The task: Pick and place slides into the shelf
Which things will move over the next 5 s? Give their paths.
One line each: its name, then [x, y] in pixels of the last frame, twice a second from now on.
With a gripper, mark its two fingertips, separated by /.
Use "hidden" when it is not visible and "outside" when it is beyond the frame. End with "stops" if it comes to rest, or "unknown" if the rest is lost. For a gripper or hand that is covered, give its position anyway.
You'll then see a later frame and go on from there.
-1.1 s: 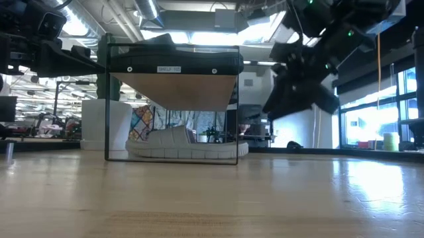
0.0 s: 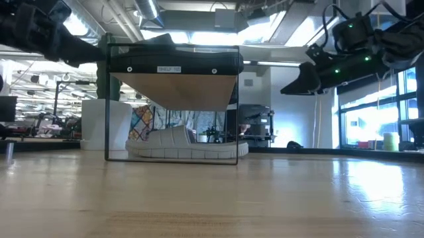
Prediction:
robot's left gripper: [106, 60]/[101, 55] [106, 57]/[102, 53] [106, 42]/[100, 36] [108, 48]/[101, 41] [110, 58]/[104, 52] stops
robot's right gripper: [279, 92]/[283, 93] [300, 81]/[304, 84] [311, 85]/[316, 88] [313, 83]/[317, 86] [313, 86]/[317, 89] [319, 82]/[323, 86] [325, 85]/[328, 88] [322, 77]/[325, 81] [322, 81]/[325, 85] stops

